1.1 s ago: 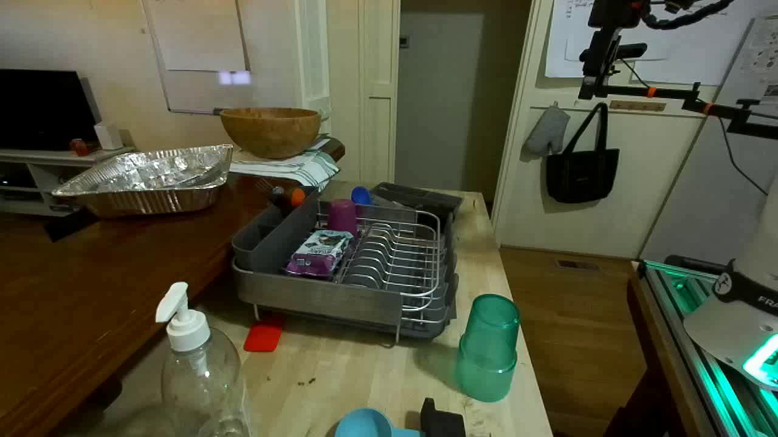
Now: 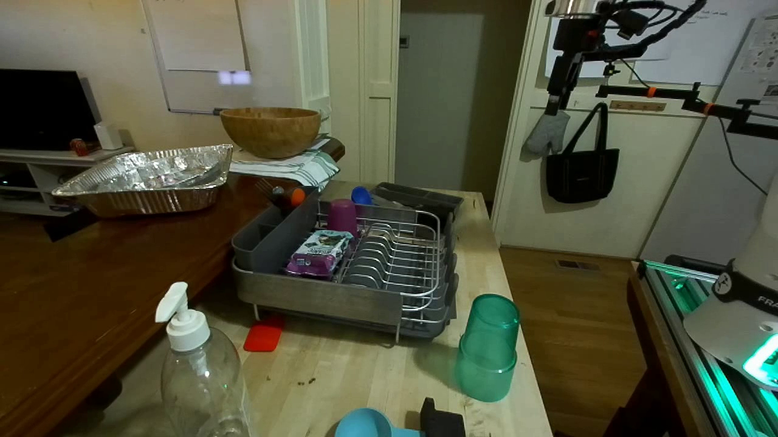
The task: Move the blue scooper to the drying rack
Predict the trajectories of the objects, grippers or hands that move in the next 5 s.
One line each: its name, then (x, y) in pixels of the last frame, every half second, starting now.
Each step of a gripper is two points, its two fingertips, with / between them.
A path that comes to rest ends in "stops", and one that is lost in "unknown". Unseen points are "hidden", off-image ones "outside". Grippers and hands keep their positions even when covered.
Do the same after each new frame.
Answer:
gripper: (558, 110)/(550, 116) (534, 126)/(525, 135) (531, 127)/(523, 136) (500, 156)/(497, 167) (470, 175)/(466, 188) (464, 187)/(459, 199) (463, 204)/(461, 216) (453, 211)/(450, 224) (450, 218)/(445, 228) (445, 218)/(438, 227) (460, 205)/(455, 214)

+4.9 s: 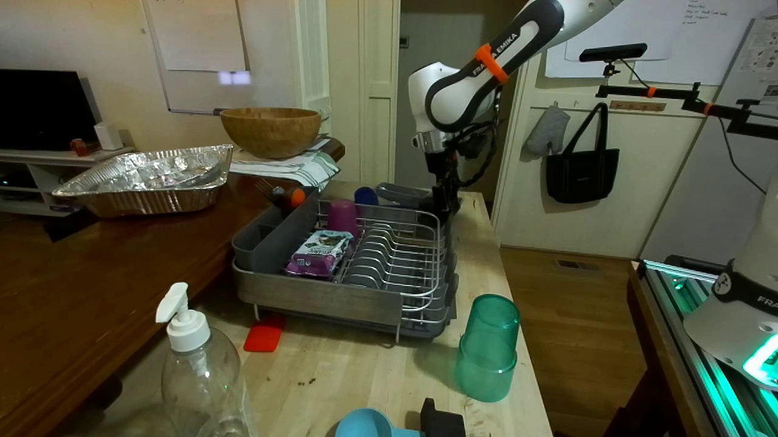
blue scooper with black grip: (407, 205) (421, 198) (428, 194) (435, 190) (436, 187) (420, 190) (405, 200) (392, 213) (379, 225) stops
gripper: (454, 209)/(450, 218) (473, 195)/(469, 204) (477, 187)/(472, 197) (488, 187)/(485, 197) (498, 185)/(498, 199) (482, 185)/(483, 200) (454, 200)/(457, 215) (433, 209)/(438, 224) (433, 209)/(444, 223) (438, 197)/(453, 209) (444, 188)/(467, 202)

